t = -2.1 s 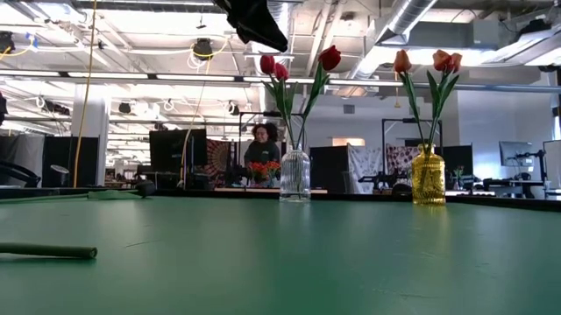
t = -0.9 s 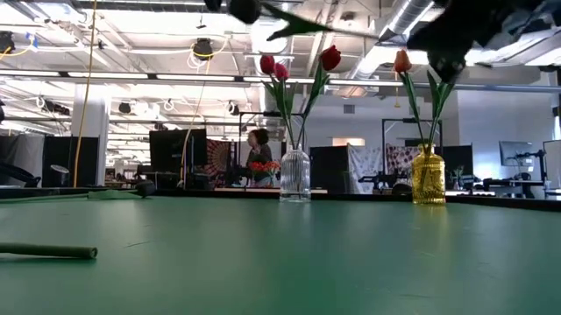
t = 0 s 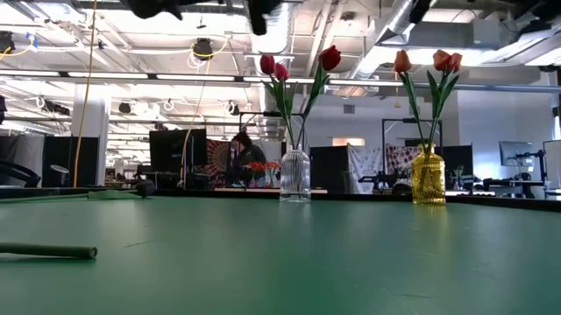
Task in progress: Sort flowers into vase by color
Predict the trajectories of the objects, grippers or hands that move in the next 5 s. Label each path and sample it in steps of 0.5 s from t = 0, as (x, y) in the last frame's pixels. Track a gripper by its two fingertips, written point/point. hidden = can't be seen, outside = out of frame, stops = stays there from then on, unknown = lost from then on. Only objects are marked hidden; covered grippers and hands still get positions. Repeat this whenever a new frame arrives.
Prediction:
robot's right gripper: outside outside outside outside outside outside outside outside/(355, 9) outside/(354, 22) outside/(354, 26) (353, 9)/(354, 37)

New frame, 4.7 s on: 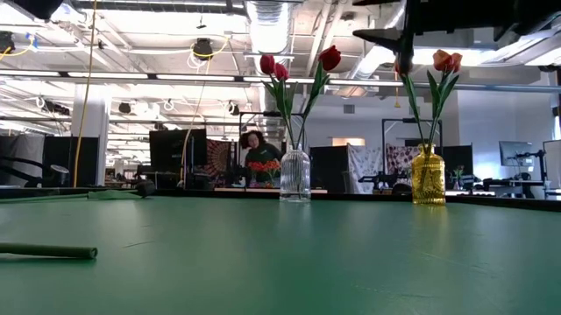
dark tulip with green leaves: (101, 193) (101, 193) (101, 193) (101, 193) (101, 193) (101, 193) (101, 193) (101, 193) (101, 193) (115, 159) (138, 102)
robot's left gripper: outside outside outside outside outside (185, 48)/(190, 45) (116, 124)/(123, 124) (78, 175)/(85, 176) (77, 193)/(89, 195) (74, 199)/(83, 201) (100, 179)/(100, 179)
robot's right gripper: (354, 4)/(353, 33) (353, 9)/(354, 37) (353, 8)/(354, 36) (354, 3)/(353, 32) outside/(353, 27) outside/(354, 23) (367, 11)/(360, 43) stops

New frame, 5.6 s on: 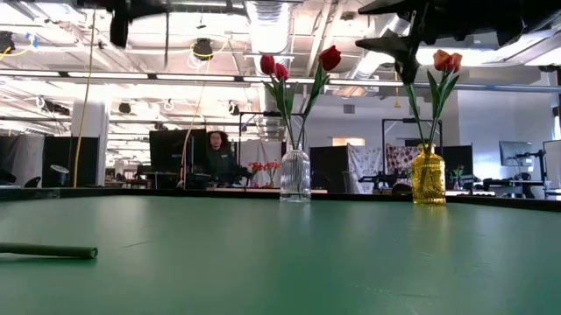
robot's left gripper: (173, 18)/(173, 18) outside outside outside outside outside outside outside outside outside outside
robot's right gripper: (360, 14)/(357, 45) (359, 1)/(355, 33) outside/(354, 32) outside/(356, 28) (358, 1)/(360, 32) (358, 2)/(360, 33) (358, 3)/(360, 33) (358, 6)/(360, 36) (357, 12)/(361, 40) stops

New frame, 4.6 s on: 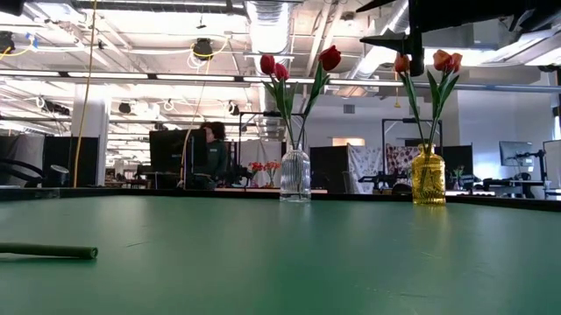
robot's left gripper: outside outside outside outside outside outside outside (47, 28)/(43, 16) outside outside outside
robot's right gripper: (357, 12)/(361, 40) (357, 11)/(361, 40) (357, 11)/(361, 40) (357, 12)/(361, 41) (357, 12)/(361, 41) (357, 8)/(359, 37) (356, 0)/(356, 30) outside/(356, 8) outside outside (13, 105)/(86, 149)

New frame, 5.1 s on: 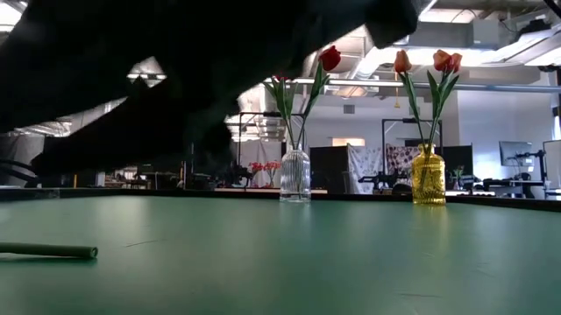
green flower stem: (48, 250) (53, 251) (67, 253) hidden hidden hidden hidden hidden hidden hidden hidden
robot's right gripper: outside/(74, 196) outside/(81, 291) outside (119, 143)/(119, 143) outside outside outside outside outside outside outside

